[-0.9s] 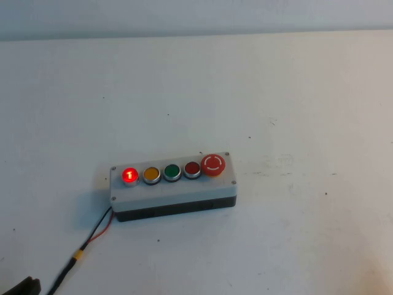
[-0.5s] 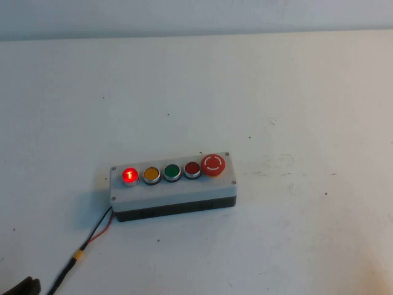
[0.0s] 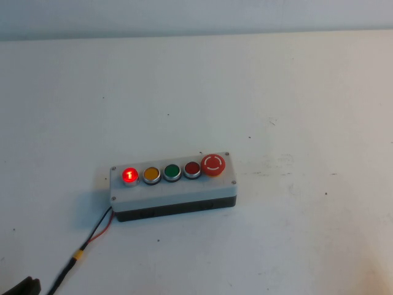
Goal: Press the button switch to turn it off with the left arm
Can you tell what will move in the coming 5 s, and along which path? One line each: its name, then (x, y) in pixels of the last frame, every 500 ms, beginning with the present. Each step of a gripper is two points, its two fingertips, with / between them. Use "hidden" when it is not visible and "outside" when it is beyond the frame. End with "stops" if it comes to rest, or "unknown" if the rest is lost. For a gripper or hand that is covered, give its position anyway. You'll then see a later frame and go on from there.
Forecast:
robot's left gripper: (33, 289)/(33, 289) (39, 276)/(39, 276) (33, 240)/(33, 240) (67, 209)/(67, 209) (124, 168)/(124, 168) (129, 175)/(129, 175) (128, 170)/(128, 170) (128, 165)/(128, 165) (89, 132)/(89, 132) (40, 184)/(40, 184) (39, 218)/(39, 218)

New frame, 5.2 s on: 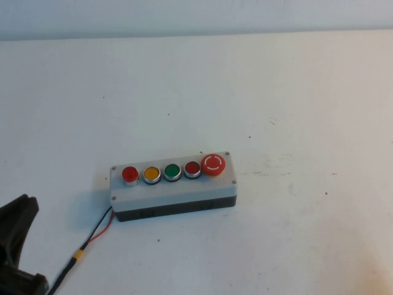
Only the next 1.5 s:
robot's left gripper: (31, 205)/(31, 205) (3, 240)/(3, 240) (31, 288)/(31, 288) (31, 288)/(31, 288)

